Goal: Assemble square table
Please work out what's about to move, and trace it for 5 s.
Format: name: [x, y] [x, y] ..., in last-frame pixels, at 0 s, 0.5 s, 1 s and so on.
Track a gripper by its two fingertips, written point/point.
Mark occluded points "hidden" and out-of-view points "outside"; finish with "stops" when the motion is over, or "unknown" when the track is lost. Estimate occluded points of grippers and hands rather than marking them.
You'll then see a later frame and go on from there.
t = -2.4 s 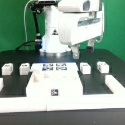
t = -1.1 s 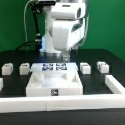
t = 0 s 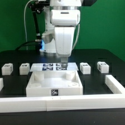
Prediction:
white square tabletop: [55, 84] [55, 84] [55, 84] [55, 84] [55, 84] [53, 84] [58, 84] [62, 84] [77, 85] [85, 85] [86, 85]
gripper: [64, 67]/[65, 61] [60, 72]/[59, 66] [58, 75]/[58, 68] [57, 80]/[58, 72] [57, 77]/[58, 75] [57, 76]/[57, 75] [61, 76]/[61, 75] [63, 76]/[63, 75] [75, 78]/[74, 78] [82, 79]/[82, 79] [83, 80]/[82, 78]

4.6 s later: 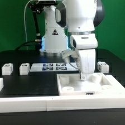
gripper: [83, 79]/[83, 79] [83, 81]/[82, 77] [84, 82]/[81, 76] [85, 71]/[85, 66] [87, 66]/[89, 62] [85, 67]/[94, 63] [95, 64]/[110, 61] [97, 64]/[113, 61] [99, 63]/[114, 61] [98, 63]/[113, 62] [96, 65]/[111, 64]

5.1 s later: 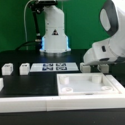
white table leg: [103, 67] [103, 67] [103, 67] [103, 65] [102, 58] [102, 57] [103, 52] [104, 53] [107, 54] [111, 57] [113, 60]
gripper: [97, 66]/[111, 65] [98, 67]/[109, 66] [100, 67]/[107, 66] [100, 63]/[106, 63] [100, 57]/[107, 56] [98, 50]/[105, 48] [99, 51]/[106, 50] [100, 49]/[108, 47] [102, 52]/[110, 51] [104, 52]/[113, 51] [107, 57]/[117, 55]

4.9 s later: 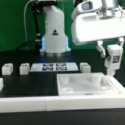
white table leg: [113, 59] [113, 61] [110, 69] [109, 74] [110, 77] stops
gripper: [108, 56]/[117, 55] [107, 58]/[116, 57] [104, 65]/[114, 64] [104, 72]/[113, 70] [104, 74]/[113, 72] [99, 75]/[118, 72] [98, 74]/[119, 71] [99, 67]/[120, 64] [99, 70]/[120, 65] [100, 69]/[121, 63] [100, 72]/[121, 66]

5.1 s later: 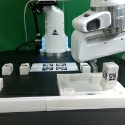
white table leg: [110, 77] [110, 77] [110, 77] [109, 77] [108, 77] [107, 77] [107, 77] [107, 77] [107, 77] [108, 77] [108, 77]
gripper: [100, 72]/[121, 66] [105, 71]/[117, 67] [105, 70]/[116, 68] [104, 69]/[115, 69] [105, 68]/[115, 69] [101, 68]/[124, 71] [97, 71]/[121, 69] [98, 73]/[119, 68] [100, 73]/[117, 67] [105, 71]/[113, 69] [104, 71]/[114, 69]

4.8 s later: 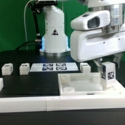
gripper: [105, 71]/[113, 69] [103, 71]/[114, 70] [103, 70]/[113, 71] [100, 70]/[118, 72] [100, 70]/[124, 70] [100, 72]/[123, 69] [102, 73]/[120, 68] [106, 72]/[114, 70] [105, 72]/[115, 70] [103, 72]/[114, 72] [104, 71]/[113, 73]

